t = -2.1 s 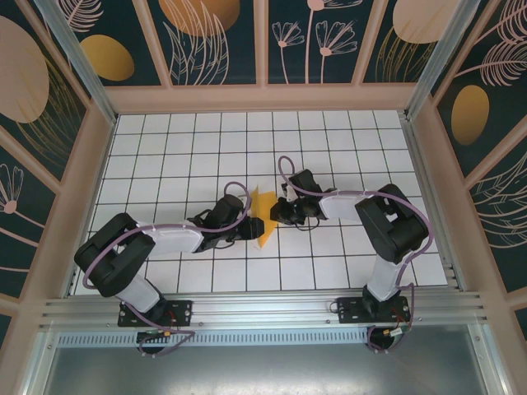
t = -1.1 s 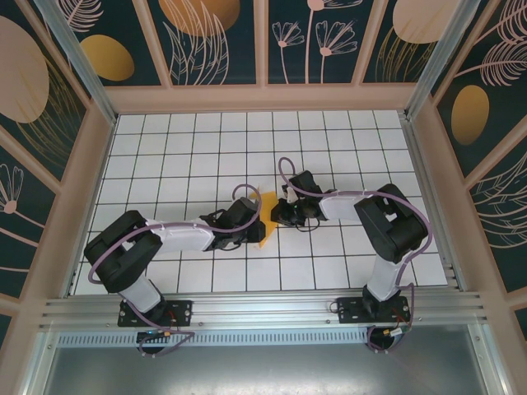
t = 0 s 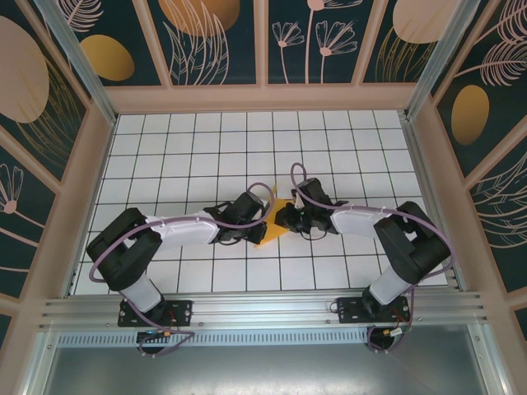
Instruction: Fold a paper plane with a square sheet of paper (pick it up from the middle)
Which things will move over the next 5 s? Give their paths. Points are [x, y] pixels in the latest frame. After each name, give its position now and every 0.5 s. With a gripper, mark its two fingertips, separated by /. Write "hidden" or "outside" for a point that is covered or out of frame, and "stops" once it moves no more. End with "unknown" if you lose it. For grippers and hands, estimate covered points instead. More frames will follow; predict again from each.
orange folded paper: [273, 218] [273, 219] [274, 219] [276, 221] [277, 222] [278, 223] stops
robot's left gripper: [260, 231]/[263, 232] [262, 230]/[267, 233] [264, 231]/[265, 231] [265, 235]/[266, 235] [269, 236]/[270, 236] [263, 239]/[268, 240] [265, 241]/[265, 241] [268, 239]/[268, 239] [269, 242]/[269, 242] stops

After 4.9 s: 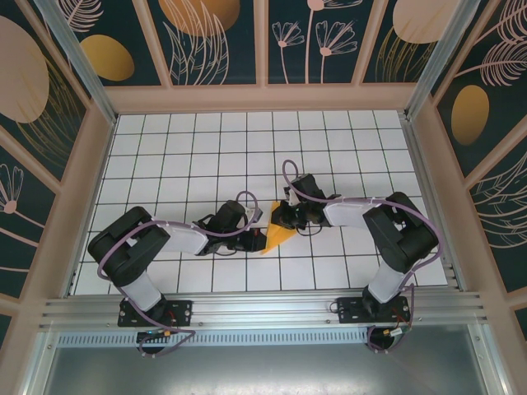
robot's left gripper: [267, 244]/[267, 244] [267, 245]/[267, 245] [267, 245]/[269, 245] [265, 244]/[269, 244] [265, 242]/[267, 243] [264, 247]/[264, 247] [263, 248]/[264, 248] [263, 247]/[263, 247] [262, 246]/[263, 246] [253, 241]/[257, 240] [268, 237]/[270, 236]

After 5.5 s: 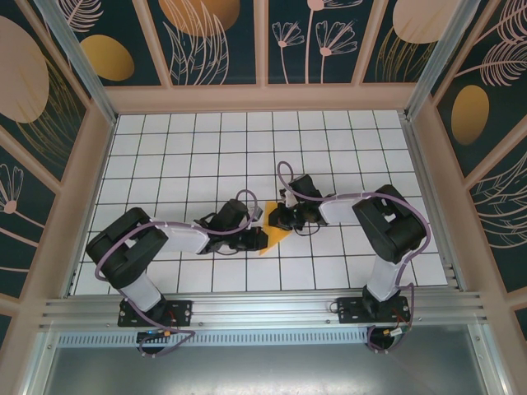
robot's left gripper: [268, 243]/[269, 243] [264, 246]/[265, 246] [263, 251]/[264, 251] [256, 259]/[256, 259] [269, 239]/[270, 239] [266, 245]/[267, 245] stops
robot's right gripper: [269, 224]/[270, 225] [268, 224]/[270, 224] [268, 224]/[270, 224] [267, 225]/[269, 225] [267, 225]/[269, 225] [268, 222]/[270, 223] [277, 210]/[279, 212] [270, 222]/[271, 223] [277, 213]/[279, 214] [291, 196]/[293, 197] [272, 204]/[275, 205]

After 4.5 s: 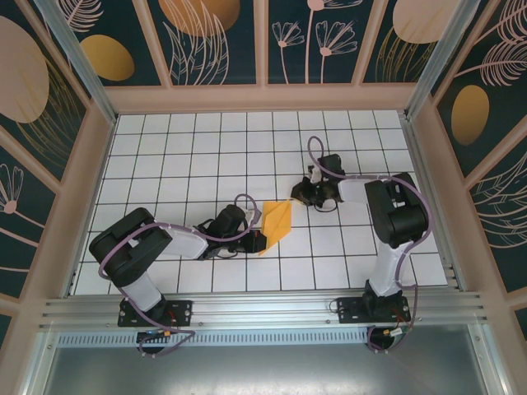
robot's left gripper: [267, 245]/[267, 245] [267, 245]/[267, 245] [267, 245]/[267, 245] [267, 245]/[267, 245] [266, 239]/[269, 239] [269, 231]/[269, 231] [265, 236]/[265, 236] [265, 236]/[265, 236] [265, 236]/[266, 236] [266, 239]/[267, 239] [268, 240]/[268, 240]
robot's right gripper: [291, 196]/[293, 197] [273, 203]/[276, 204] [273, 212]/[276, 213] [291, 193]/[294, 195] [298, 199]/[306, 203] [289, 216]/[298, 220] [284, 221]/[294, 226] [283, 224]/[292, 229] [281, 225]/[290, 231] stops

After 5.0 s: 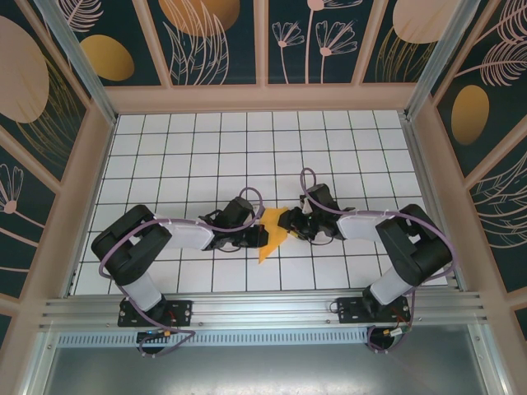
orange folded paper: [273, 229] [272, 230] [271, 230] [270, 230] [268, 230] [268, 231] [268, 232] [267, 232] [276, 229] [288, 224] [292, 221]
robot's left gripper: [268, 240]/[268, 240] [269, 242]/[269, 242] [269, 242]/[269, 242] [268, 239]/[269, 239] [261, 235]/[262, 235] [261, 237]/[261, 237] [262, 238]/[263, 238] [263, 239]/[263, 239] [262, 233]/[264, 233] [224, 208]/[231, 206] [190, 212]/[198, 209]
robot's right gripper: [279, 225]/[287, 230] [275, 221]/[283, 227] [273, 221]/[279, 225] [274, 221]/[278, 223] [274, 222]/[278, 224] [272, 222]/[278, 225] [269, 222]/[275, 225] [270, 224]/[272, 225] [273, 220]/[273, 220] [300, 183]/[301, 184] [279, 212]/[282, 210]

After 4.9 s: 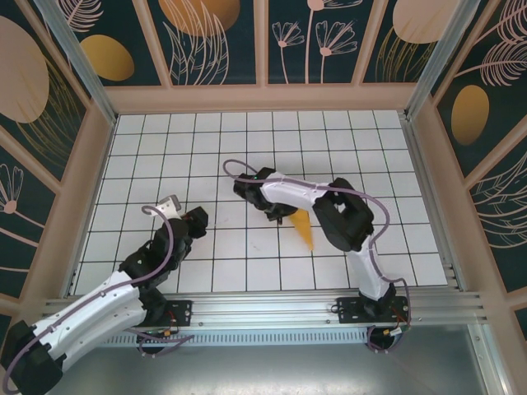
orange folded paper: [298, 221] [274, 221] [272, 221] [272, 221] [276, 221] [280, 222] stops
robot's left gripper: [194, 212]/[202, 208] [192, 215]/[201, 212] [223, 224]/[230, 221] [242, 227]/[249, 225] [249, 229]/[256, 226] [255, 228]/[265, 225] [263, 226]/[274, 222] [275, 222]/[279, 220] stops
robot's right gripper: [292, 208]/[293, 208] [250, 218]/[272, 212] [279, 221]/[282, 221] [278, 223]/[279, 224] [288, 225]/[289, 225] [291, 228]/[292, 229] [291, 228]/[292, 229] [290, 228]/[292, 229] [292, 219]/[297, 220] [286, 238]/[296, 235] [281, 238]/[291, 232]

